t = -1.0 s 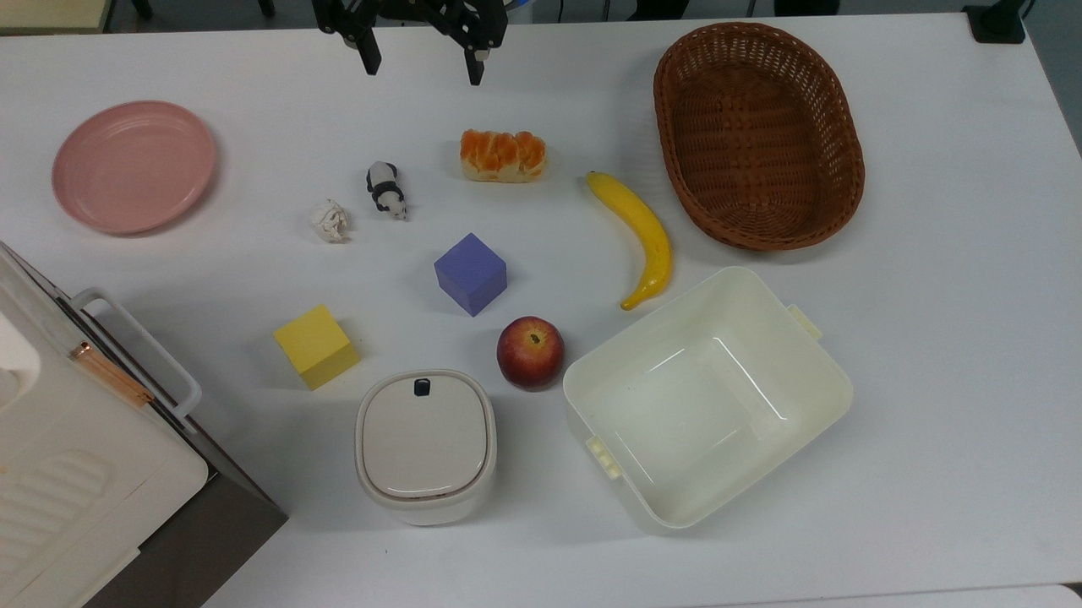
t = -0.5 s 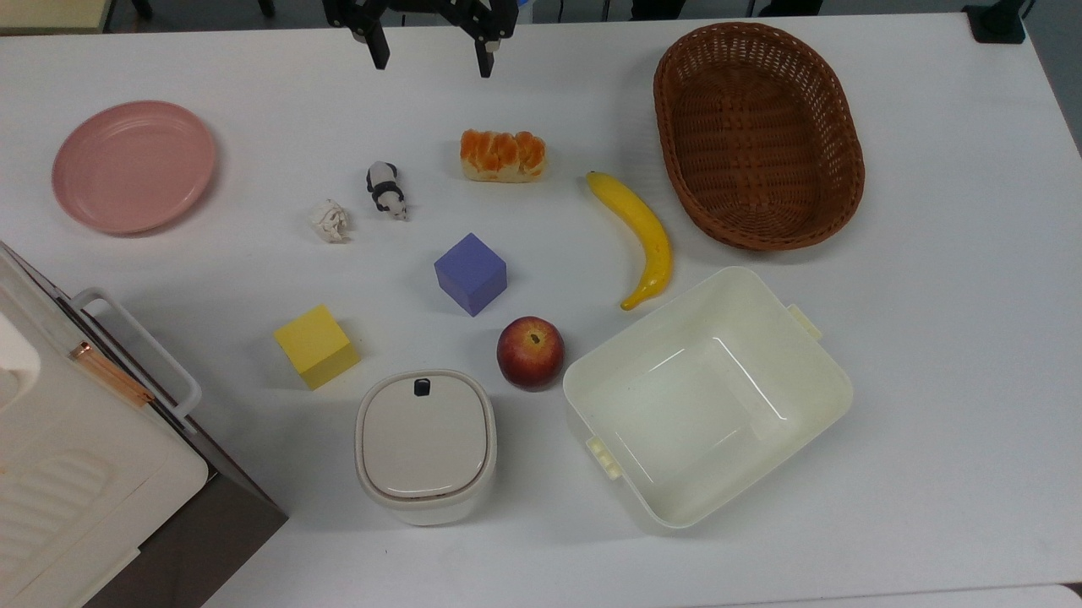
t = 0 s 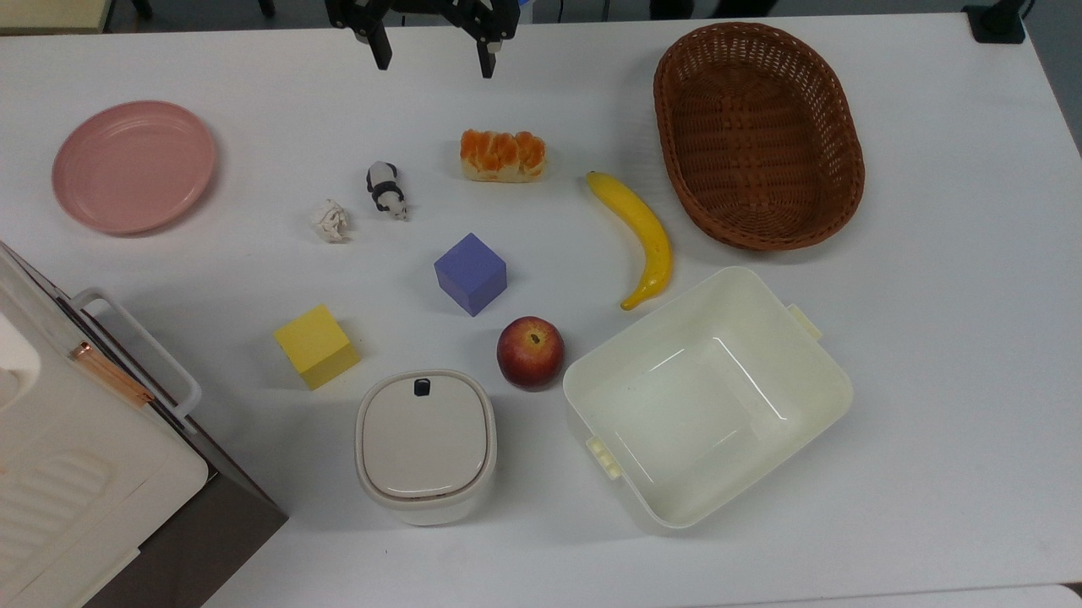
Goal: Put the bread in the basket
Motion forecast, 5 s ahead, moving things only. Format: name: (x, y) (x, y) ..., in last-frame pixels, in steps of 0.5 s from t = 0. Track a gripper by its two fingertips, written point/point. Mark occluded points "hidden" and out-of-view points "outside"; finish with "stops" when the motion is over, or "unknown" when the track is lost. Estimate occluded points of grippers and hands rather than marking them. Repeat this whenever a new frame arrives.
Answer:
gripper: (388, 62)/(482, 68) (405, 75)/(499, 64) (391, 100)/(440, 38) (422, 112)/(428, 38) (495, 117)/(507, 54) (514, 140)/(520, 80) (500, 151)/(505, 93) (500, 166)/(507, 109) (496, 173)/(501, 116) (492, 178)/(498, 123) (492, 160)/(493, 150)

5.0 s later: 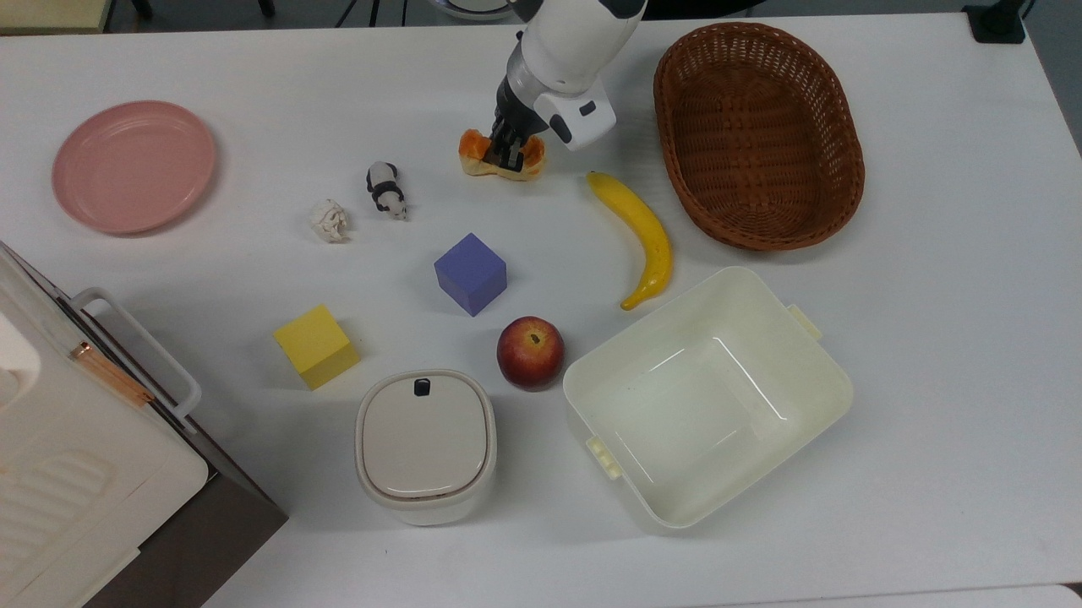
golden bread roll: (502, 155) (518, 159) (595, 149) (678, 124) (737, 99) (720, 125) stops
gripper: (492, 160)/(493, 150) (507, 161)/(509, 154) (573, 147)/(579, 142) (663, 119)/(670, 116) (734, 82)/(745, 80) (711, 80)/(774, 71) (658, 104)/(731, 103) (534, 88)/(618, 105) (439, 29)/(531, 47) (423, 32)/(514, 46) (429, 39)/(520, 49)

